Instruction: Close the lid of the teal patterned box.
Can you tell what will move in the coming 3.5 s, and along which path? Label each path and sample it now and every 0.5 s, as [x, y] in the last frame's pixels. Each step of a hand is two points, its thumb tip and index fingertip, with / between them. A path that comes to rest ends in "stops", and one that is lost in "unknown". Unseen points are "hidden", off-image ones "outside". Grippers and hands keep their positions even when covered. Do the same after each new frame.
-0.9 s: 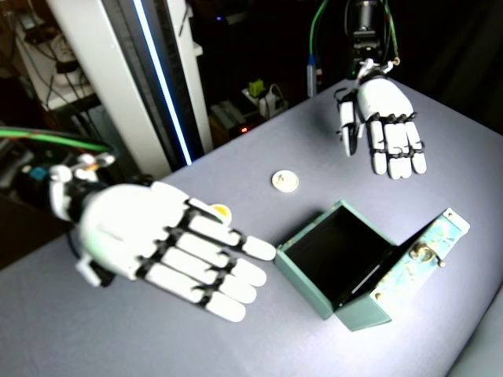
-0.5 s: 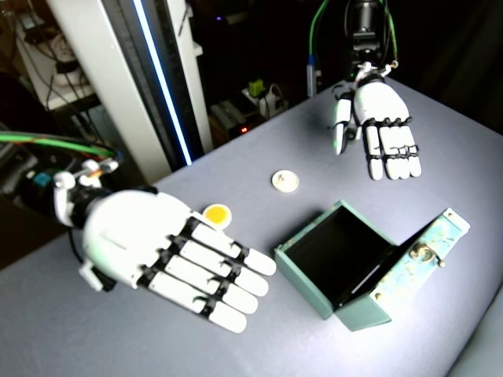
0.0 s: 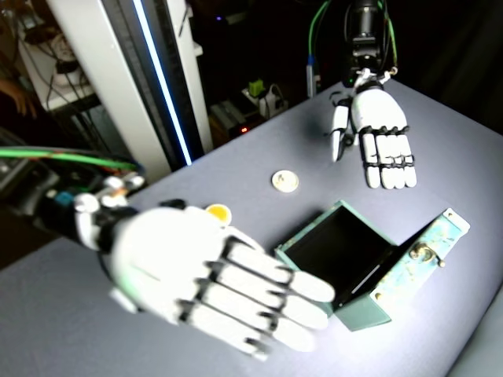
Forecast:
teal patterned box: [368, 265] [368, 265] [368, 265] [366, 262] [356, 254] [352, 253] [348, 252] [346, 252]
left robot hand: [261, 251]/[331, 295] [332, 271]/[429, 339] [350, 277]/[445, 332] [353, 266]/[415, 311] [342, 234]/[404, 267] [319, 222]/[374, 256] [296, 212]/[342, 250] [284, 207]/[326, 247]
right robot hand: [336, 159]/[374, 186] [331, 169]/[370, 198] [323, 172]/[357, 207] [322, 177]/[355, 212] [325, 181]/[359, 216] [320, 172]/[352, 205] [314, 162]/[343, 193] [310, 156]/[339, 186]

